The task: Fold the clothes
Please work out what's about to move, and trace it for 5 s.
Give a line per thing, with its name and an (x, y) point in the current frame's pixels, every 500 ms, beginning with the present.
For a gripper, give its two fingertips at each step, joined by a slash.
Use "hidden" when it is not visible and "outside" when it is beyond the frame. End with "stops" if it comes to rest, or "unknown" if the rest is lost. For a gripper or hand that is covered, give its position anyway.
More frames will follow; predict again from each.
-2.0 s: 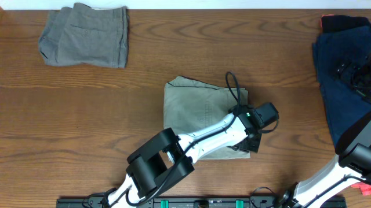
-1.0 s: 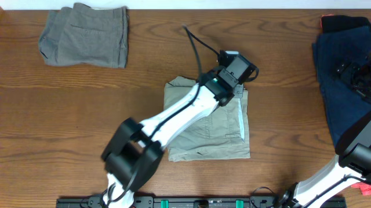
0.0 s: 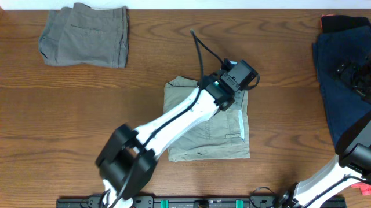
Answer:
robot's left gripper: (226, 94)/(230, 95) (228, 133)/(233, 135) (237, 142)/(243, 144) (236, 143)/(242, 144) (230, 148)/(233, 149) (230, 144)/(233, 145) (199, 147)/(202, 147) (195, 154)/(196, 154) (167, 127)/(191, 129) (141, 120)/(165, 117) (161, 126)/(180, 123)

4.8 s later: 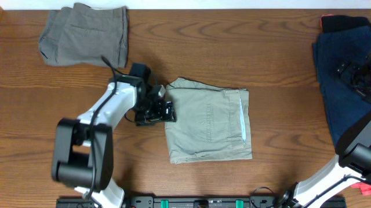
folded khaki shorts: (208, 122) (209, 122) (203, 117) (164, 79) (132, 44) (115, 38) (108, 37) (102, 36) (97, 36) stops
robot's left gripper: (155, 123)/(176, 121) (169, 125)/(177, 123) (169, 118)/(170, 118) (135, 68)/(136, 68) (107, 32)/(108, 33) (95, 18)/(96, 18) (89, 10)/(90, 10) (76, 10)/(77, 10) (73, 20)/(73, 20) (55, 25)/(66, 20) (59, 31)/(87, 24)

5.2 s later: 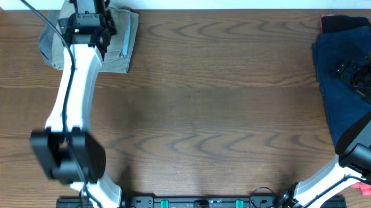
robot's left gripper: (72, 27)/(104, 22) (84, 67)/(118, 59) (86, 137)/(117, 123) (87, 149)/(118, 134) (97, 134)/(125, 123) (100, 126)/(124, 118) (101, 119)/(129, 115) stops
robot's right gripper: (338, 79)/(364, 96) (338, 79)/(364, 96) (338, 79)/(364, 96) (338, 79)/(364, 96) (338, 79)/(364, 96) (338, 79)/(364, 96) (338, 79)/(364, 96) (338, 79)/(364, 96) (338, 79)/(364, 96) (338, 79)/(364, 96) (342, 64)/(370, 82)

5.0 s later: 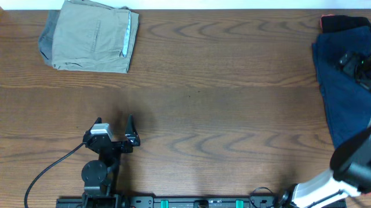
robot's right gripper: (342, 64)/(370, 82) (310, 42)/(352, 52) (337, 78)/outside (288, 97)/(324, 94) (268, 113)/(300, 106) (270, 112)/(300, 110) (269, 115)/(298, 115) stops

